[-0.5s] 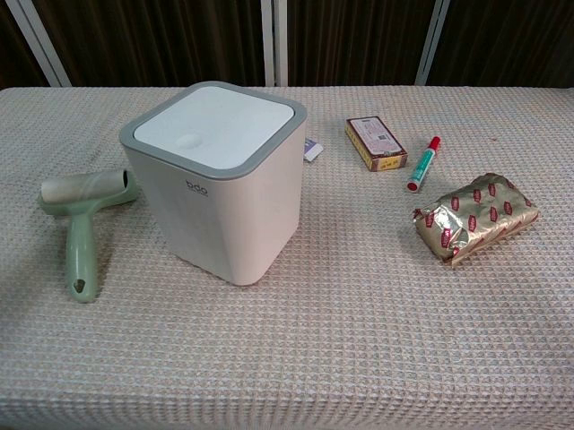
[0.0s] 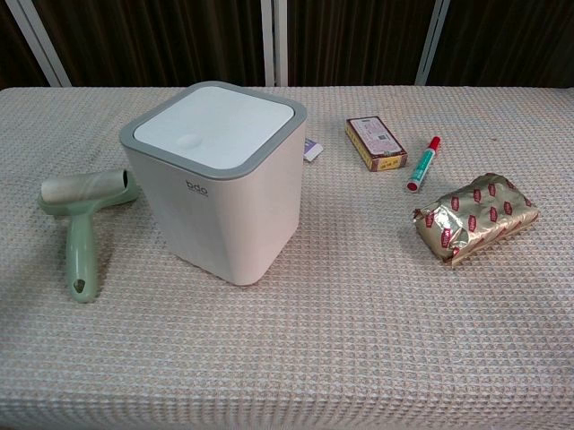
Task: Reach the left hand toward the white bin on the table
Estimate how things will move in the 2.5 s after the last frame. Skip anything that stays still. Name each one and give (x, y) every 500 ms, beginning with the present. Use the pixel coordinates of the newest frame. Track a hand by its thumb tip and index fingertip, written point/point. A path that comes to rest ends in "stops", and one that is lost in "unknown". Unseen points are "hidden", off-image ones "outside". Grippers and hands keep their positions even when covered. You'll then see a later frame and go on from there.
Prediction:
white bin lid: (214, 126) (214, 126) (214, 126) (214, 127) (214, 120) (213, 85)
left robot hand: outside (0, 157)/(37, 15) (45, 209)/(111, 86) (127, 214)/(191, 94) (142, 212)/(202, 98) (129, 177)/(183, 51)

